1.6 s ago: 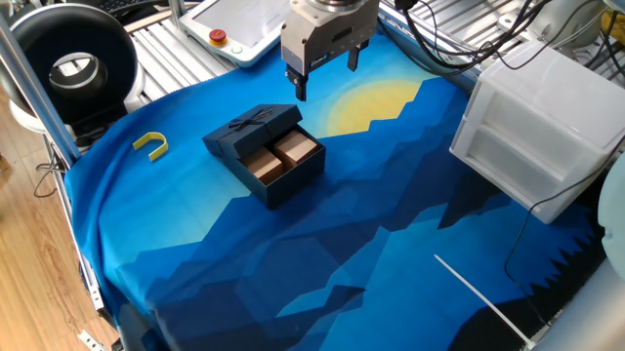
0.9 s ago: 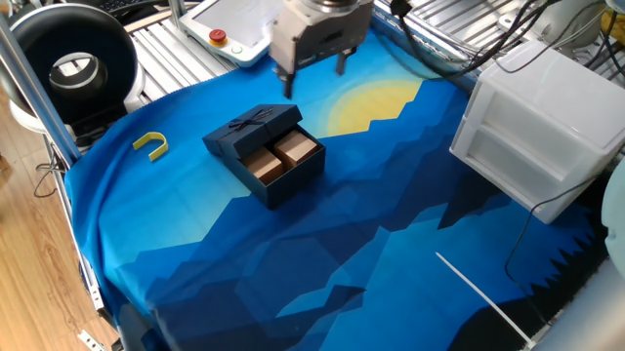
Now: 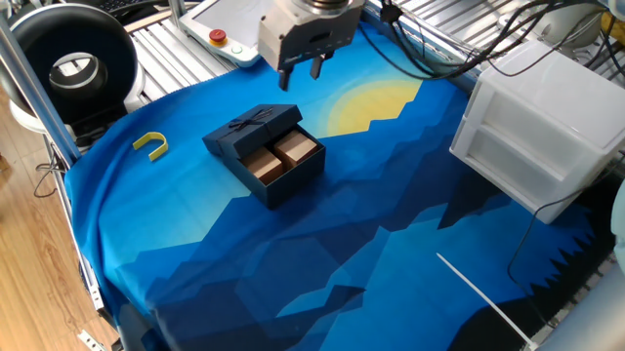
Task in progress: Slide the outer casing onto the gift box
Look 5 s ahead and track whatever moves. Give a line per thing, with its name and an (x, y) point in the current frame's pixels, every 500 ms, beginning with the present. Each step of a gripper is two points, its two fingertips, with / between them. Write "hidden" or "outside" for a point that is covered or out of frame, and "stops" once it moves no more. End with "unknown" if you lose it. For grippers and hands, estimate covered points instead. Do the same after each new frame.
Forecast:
gripper: (296, 83)/(300, 82) (316, 90)/(319, 88) (309, 85)/(312, 83) (313, 88)/(316, 87) (312, 91)/(315, 90) (302, 90)/(305, 89) (276, 75)/(279, 73) (276, 73)/(279, 72) (284, 80)/(287, 79) (307, 94)/(310, 92) (312, 98)/(316, 97)

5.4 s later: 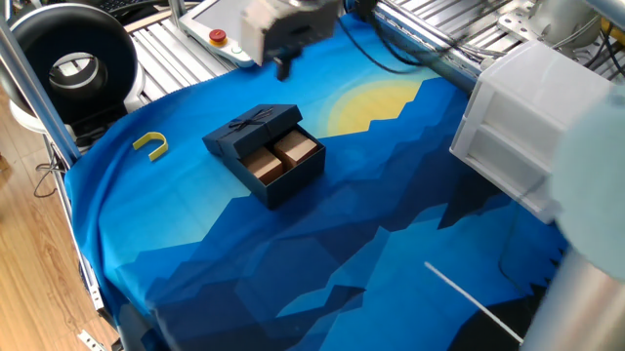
gripper: (282, 80)/(285, 79) (243, 70)/(246, 69) (233, 86)/(237, 85) (236, 86)/(240, 85) (236, 82)/(239, 81) (227, 70)/(230, 69) (217, 61)/(220, 60) (215, 69)/(218, 68) (220, 80)/(223, 79) (217, 91)/(219, 89) (231, 105)/(234, 103)

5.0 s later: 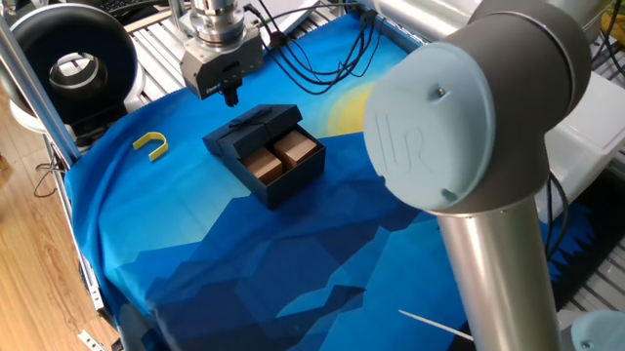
gripper: (232, 105)/(234, 103) (223, 103)/(226, 101) (213, 97)/(216, 96) (216, 102)/(219, 100) (221, 105)/(223, 103) (227, 108)/(229, 106) (225, 108)/(228, 106) (226, 111)/(229, 110) (227, 113)/(230, 112) (232, 117)/(235, 115) (235, 119)/(237, 117)

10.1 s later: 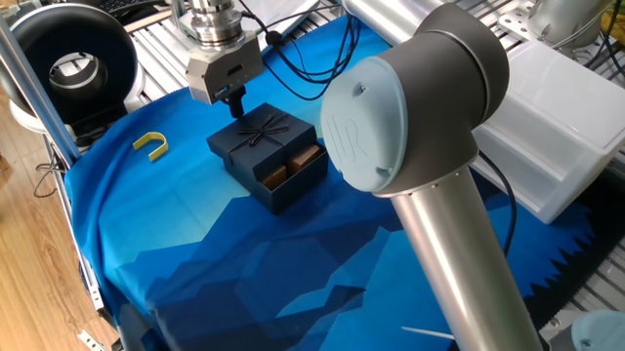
gripper: (237, 117)/(239, 115) (239, 118)/(242, 117) (240, 119)/(243, 118) (242, 119)/(245, 117) (245, 119)/(247, 117) (240, 118)/(243, 116) (224, 121)/(227, 119) (218, 129)/(221, 127) (223, 133)/(226, 131) (227, 134)/(230, 133) (230, 135)/(233, 133)

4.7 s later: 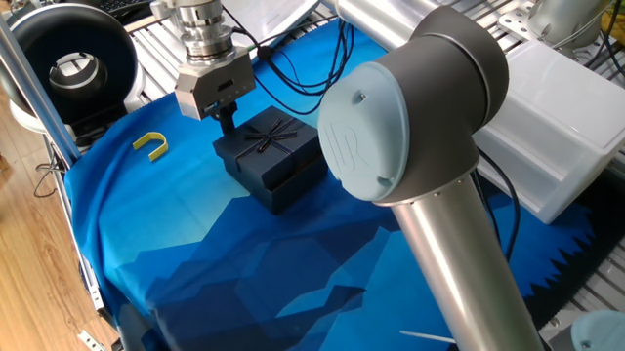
navy gift box lid with bow: (269, 144) (271, 147) (272, 148) (273, 149) (275, 150) (276, 151) (277, 153) stops
gripper: (228, 135)/(231, 133) (230, 135)/(233, 133) (232, 135)/(234, 133) (233, 133)/(236, 132) (235, 133)/(238, 131) (237, 132)/(240, 130) (239, 131)/(241, 129) (239, 131)/(241, 129) (236, 124)/(239, 122) (231, 108)/(234, 107) (230, 84)/(232, 82)

